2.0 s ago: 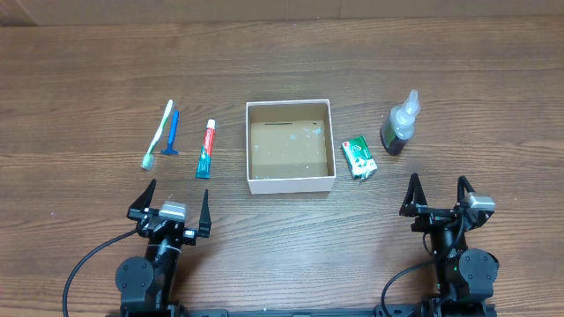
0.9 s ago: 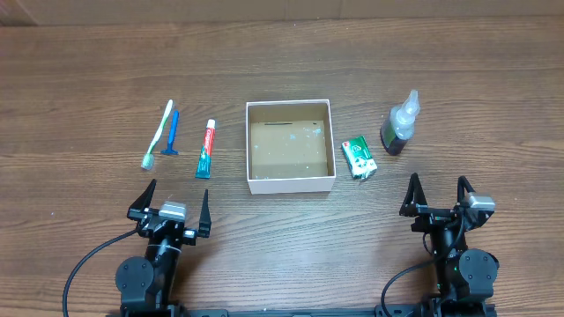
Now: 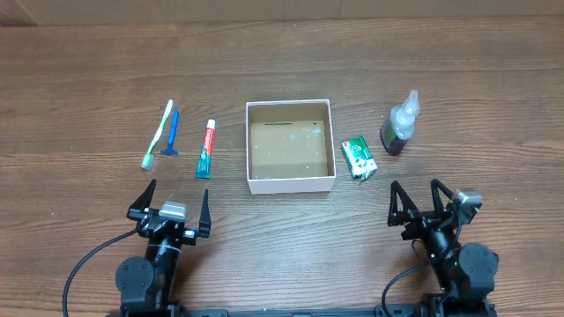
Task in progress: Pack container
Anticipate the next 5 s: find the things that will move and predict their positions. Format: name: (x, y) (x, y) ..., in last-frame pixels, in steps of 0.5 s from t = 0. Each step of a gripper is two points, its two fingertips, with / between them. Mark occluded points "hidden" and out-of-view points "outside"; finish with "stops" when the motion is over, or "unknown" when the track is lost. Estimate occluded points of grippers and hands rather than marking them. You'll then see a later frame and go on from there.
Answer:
clear pump bottle with dark liquid: (400, 124) (400, 124) (400, 124) (400, 127) (401, 132) (402, 137) (367, 134) (323, 128) (286, 124) (272, 122) (271, 124)
robot's right gripper: (394, 183)/(432, 182) (400, 135)/(445, 143) (388, 109)/(428, 115) (392, 113)/(427, 116) (404, 105)/(416, 106) (405, 106)/(412, 106) (393, 70)/(401, 70) (322, 84)/(331, 84) (291, 89)/(299, 90) (283, 89)/(291, 90) (276, 96)/(282, 98)

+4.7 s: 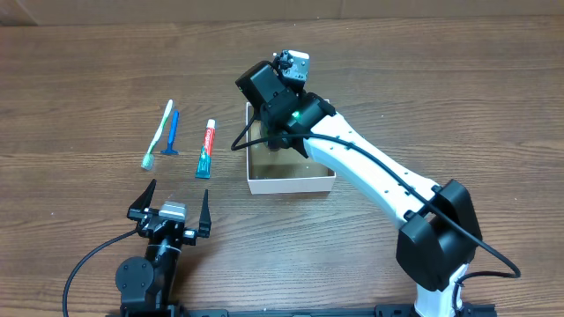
robot's right gripper: (280, 95)/(287, 96) (274, 96)/(281, 97) (270, 96)/(280, 98) (263, 93)/(282, 97) (258, 91)/(282, 93) (289, 98)/(313, 98) (309, 98)/(310, 98) (302, 114)/(302, 114) (293, 120)/(293, 120) (275, 130)/(276, 130) (279, 133)/(279, 133)

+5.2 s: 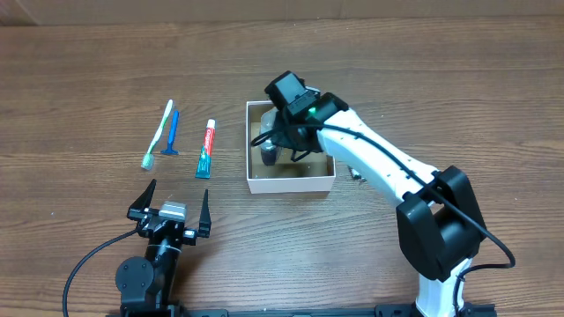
clear pump bottle with dark liquid: (271, 136) (269, 135) (262, 134) (256, 131) (260, 132) (260, 132) (256, 131) (261, 131) (272, 128) stops
robot's right gripper: (291, 137)/(292, 138) (292, 145)/(292, 145) (276, 139)/(276, 139) (269, 129)/(269, 129) (280, 126)/(281, 126) (276, 132)/(277, 132) (268, 127)/(269, 127) (303, 124)/(307, 125) (324, 143)/(329, 143) (323, 131)/(330, 131) (346, 105)/(362, 106)

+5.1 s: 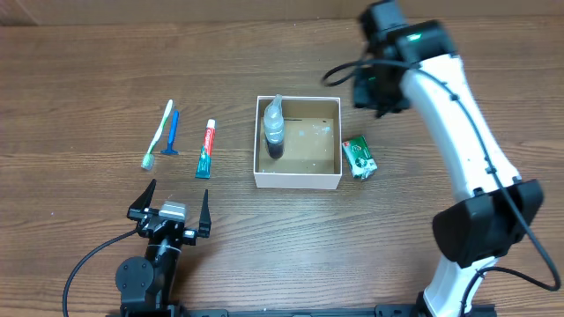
green soap packet: (359, 158) (359, 158) (358, 158) (358, 158) (357, 158) (358, 158) (358, 158) (360, 157) (365, 158) (367, 160) (370, 162)
robot's right gripper: (365, 104)/(384, 106) (371, 143)/(392, 146) (354, 157)/(380, 159) (348, 167)/(374, 168) (345, 160)/(371, 159) (344, 158)/(370, 158) (344, 161)/(369, 160) (348, 159)/(374, 159) (358, 156)/(386, 157) (362, 155)/(383, 162) (361, 159)/(378, 166)

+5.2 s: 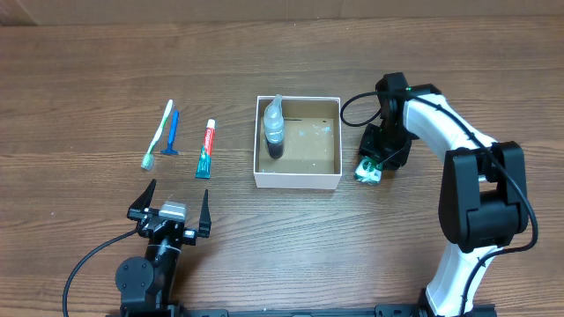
green soap packet: (371, 163) (347, 150) (324, 138) (308, 133) stops
robot's left gripper: (156, 182)/(205, 191) (156, 182)/(205, 191) (156, 182)/(205, 191) (156, 182)/(205, 191) (156, 182)/(205, 191) (156, 182)/(205, 191) (156, 182)/(205, 191) (156, 180)/(205, 190) (171, 188)/(217, 199) (169, 163)/(211, 156) (174, 152)/(214, 150)
robot's right gripper: (364, 160)/(381, 166) (371, 109)/(389, 114) (302, 112)/(322, 112) (299, 127)/(317, 128) (297, 134)/(319, 135) (299, 122)/(327, 123) (397, 83)/(447, 99) (453, 82)/(499, 109) stops

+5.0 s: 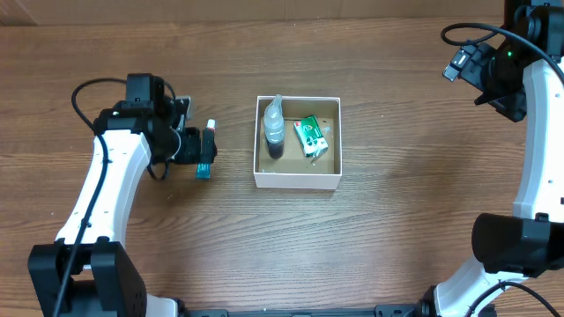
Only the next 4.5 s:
red and teal toothpaste tube: (206, 150) (206, 150) (206, 150) (206, 150) (206, 150) (206, 134) (206, 109) (242, 129) (287, 160) (287, 160)
robot's left gripper: (174, 152)/(214, 150) (178, 118)/(218, 121) (196, 133)/(233, 140) (200, 138)/(217, 140) (202, 149)/(212, 150) (202, 151)/(208, 151) (202, 102)/(205, 102) (256, 108)/(262, 112) (290, 134)/(296, 141) (250, 116)/(275, 132)

